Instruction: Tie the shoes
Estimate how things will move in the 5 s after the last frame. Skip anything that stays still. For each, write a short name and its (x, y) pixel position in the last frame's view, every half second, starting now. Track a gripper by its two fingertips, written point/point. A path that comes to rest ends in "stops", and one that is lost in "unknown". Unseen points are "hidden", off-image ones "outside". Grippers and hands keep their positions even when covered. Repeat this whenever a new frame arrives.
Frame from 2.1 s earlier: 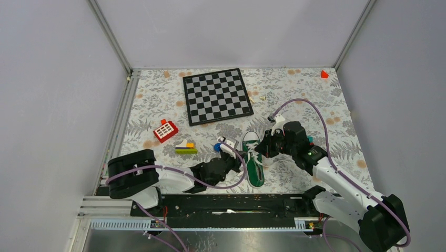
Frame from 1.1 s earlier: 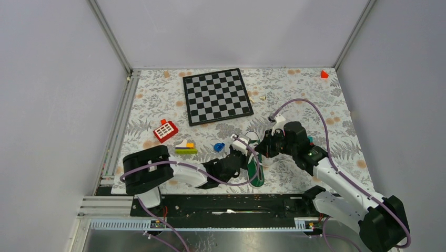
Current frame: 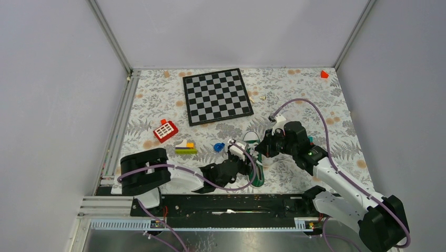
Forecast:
robot's left gripper: (246, 153)/(256, 158) (253, 149)/(261, 153) (253, 150)/(260, 154) (253, 151)/(258, 154) (253, 150)/(258, 152) (254, 150)/(258, 151) (256, 150)/(256, 150) (253, 150)/(254, 150) stops
robot's right gripper: (256, 148)/(256, 148) (255, 148)/(255, 148) (255, 148)/(255, 148) (255, 148)/(255, 148) (255, 148)/(255, 148) (255, 148)/(255, 148) (253, 148)/(258, 146) (264, 148)/(273, 146) (258, 176)/(263, 176) (255, 177)/(255, 177) (260, 169)/(265, 169)

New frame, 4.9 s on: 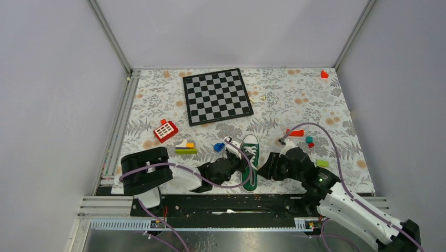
robot's left gripper: (252, 154)/(253, 154) (252, 154)/(252, 154) (251, 157)/(252, 157) (252, 158)/(252, 158) (253, 160)/(254, 160) (256, 160)/(256, 160) (254, 162)/(254, 162) stops
robot's right gripper: (257, 172)/(263, 172) (265, 166)/(273, 169) (265, 171)/(271, 177) (263, 170)/(264, 172) (264, 164)/(264, 164) (258, 152)/(258, 152) (249, 148)/(249, 148) (247, 146)/(247, 146) (251, 148)/(251, 148) (251, 148)/(257, 148) (251, 153)/(256, 153)

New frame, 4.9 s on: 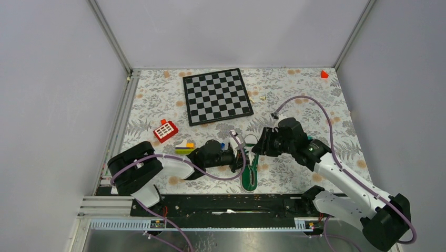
robot's right gripper: (252, 150)/(258, 150) (250, 155)/(252, 155) (252, 155)/(252, 155) (254, 157)/(254, 157) (258, 158)/(258, 158) (259, 163)/(260, 163) (260, 154)/(266, 155) (254, 149)/(265, 153) (253, 151)/(253, 151) (247, 146)/(247, 146) (244, 146)/(244, 146)

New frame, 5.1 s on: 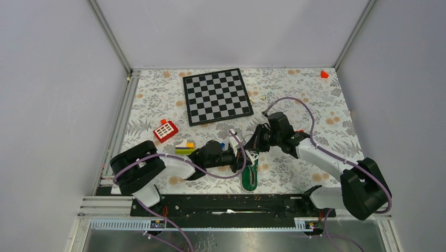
robot's right gripper: (244, 147)/(244, 147) (246, 151)/(246, 151) (248, 147)/(256, 149) (256, 151)/(264, 151) (252, 141)/(259, 141) (250, 144)/(257, 141) (248, 147)/(254, 143) (251, 146)/(252, 146) (254, 146)/(254, 146) (254, 151)/(257, 150) (252, 150)/(256, 148)

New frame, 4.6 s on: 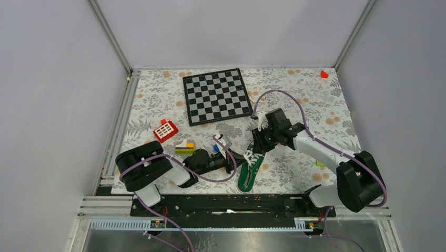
robot's right gripper: (253, 151)/(256, 149) (252, 150)/(256, 148) (254, 148)/(254, 148) (255, 152)/(255, 152) (259, 165)/(259, 165) (260, 170)/(260, 170) (257, 170)/(261, 170) (250, 163)/(256, 160) (247, 160)/(254, 157) (248, 159)/(251, 157) (249, 156)/(249, 156)

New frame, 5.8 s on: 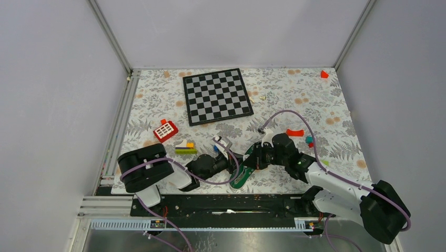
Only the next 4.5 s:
robot's right gripper: (243, 163)/(243, 163) (245, 164)/(247, 163) (245, 163)/(245, 163) (246, 162)/(246, 162) (246, 164)/(249, 163) (249, 163)/(249, 163) (249, 162)/(253, 161) (250, 163)/(250, 163) (246, 161)/(246, 161) (245, 161)/(246, 161)

